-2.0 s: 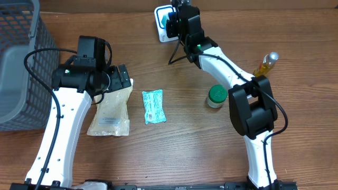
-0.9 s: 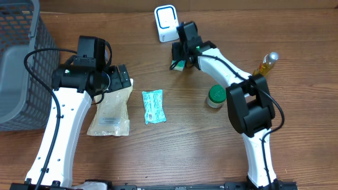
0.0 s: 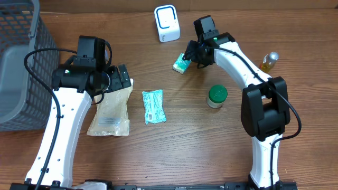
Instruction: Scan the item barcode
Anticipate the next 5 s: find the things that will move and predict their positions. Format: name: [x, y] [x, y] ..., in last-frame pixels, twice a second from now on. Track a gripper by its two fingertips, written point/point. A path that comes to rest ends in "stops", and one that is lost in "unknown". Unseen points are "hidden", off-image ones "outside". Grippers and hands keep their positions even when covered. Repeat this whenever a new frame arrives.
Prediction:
small teal tissue pack: [182, 63] [181, 65] [189, 67] [230, 77] [243, 88] [245, 90] [245, 90] hidden hidden hidden hidden
white jar with green lid: [217, 97] [217, 97] [217, 97] [217, 97] [217, 97] [215, 100] [207, 104] [198, 105] stops
robot's right gripper: [186, 56]/[197, 58] [179, 64]/[187, 67] [192, 67]/[192, 67] [233, 76]/[233, 76] [231, 80]/[249, 81] [220, 87]/[239, 91] [198, 97]/[218, 100] [184, 108]/[206, 107] [183, 100]/[207, 93] [184, 109]/[208, 104] [178, 106]/[200, 97]

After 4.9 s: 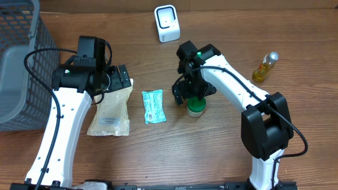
robot's right gripper: [178, 104]/[201, 96] [180, 111]/[202, 105] [179, 113]/[204, 109] [180, 111]/[205, 107] [183, 108]/[208, 104] [186, 98]/[213, 96] [185, 98]/[211, 96] [184, 105]/[209, 103] [181, 110]/[205, 106] [181, 113]/[205, 107] [182, 113]/[203, 107]

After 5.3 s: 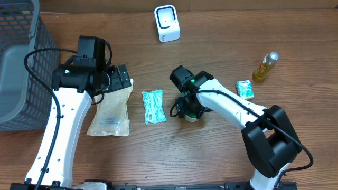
white jar with green lid: [193, 110] [192, 106] [190, 102] [197, 94] [200, 93] [200, 96] stops
robot's right gripper: [184, 114]/[203, 109] [186, 114]/[202, 110] [183, 109]/[198, 106] [193, 93]/[208, 93] [194, 92]/[208, 93] [192, 94]/[212, 95] [194, 97]/[211, 97] [196, 95]/[209, 98] [192, 100]/[214, 95] [191, 98]/[214, 100] [195, 97]/[211, 98]

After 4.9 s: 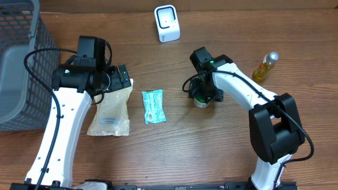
white jar with green lid: [202, 97] [202, 97] [201, 102] [198, 108] [196, 114] [189, 116] [185, 117] [181, 116] [178, 110] [180, 87] [174, 56]
robot's right gripper: [194, 97]/[212, 98] [195, 98]/[212, 97] [196, 98]/[210, 97] [190, 97]/[205, 97] [187, 114]/[202, 116] [181, 114]/[195, 118] [176, 115]/[190, 121] [171, 113]/[185, 121] [170, 108]/[183, 114] [172, 83]/[185, 84] [168, 55]/[181, 55]

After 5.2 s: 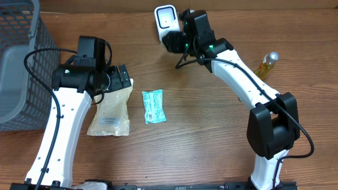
white jar with green lid: [171, 41] [169, 25] [168, 9] [168, 7] [170, 8] [172, 9] [171, 14] [170, 9] hidden [221, 96] [236, 102]
robot's right gripper: [165, 39]/[178, 39] [160, 14]/[173, 13] [161, 9]/[174, 7] [163, 12]/[175, 10] [166, 11]/[179, 9] [166, 11]/[178, 10] [166, 18]/[178, 16] [167, 6]/[181, 3] [195, 59]/[210, 57] [215, 98]/[230, 97] [225, 100]/[246, 101]

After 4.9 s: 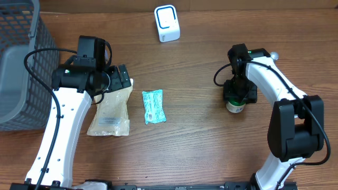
robot's left gripper: [98, 88]/[125, 79] [98, 88]/[125, 79] [98, 88]/[125, 79] [98, 88]/[125, 79] [98, 88]/[125, 79] [98, 88]/[125, 79] [112, 87]/[136, 77] [109, 85]/[133, 76] [130, 96]/[131, 96] [140, 107]/[141, 107] [145, 97]/[145, 97]
robot's right gripper: [228, 102]/[244, 103] [219, 87]/[243, 88] [200, 71]/[222, 75] [162, 81]/[183, 79] [158, 83]/[179, 81] [157, 84]/[178, 82] [155, 89]/[176, 87] [157, 90]/[178, 87] [157, 90]/[178, 87] [164, 89]/[172, 88] [168, 98]/[168, 98]

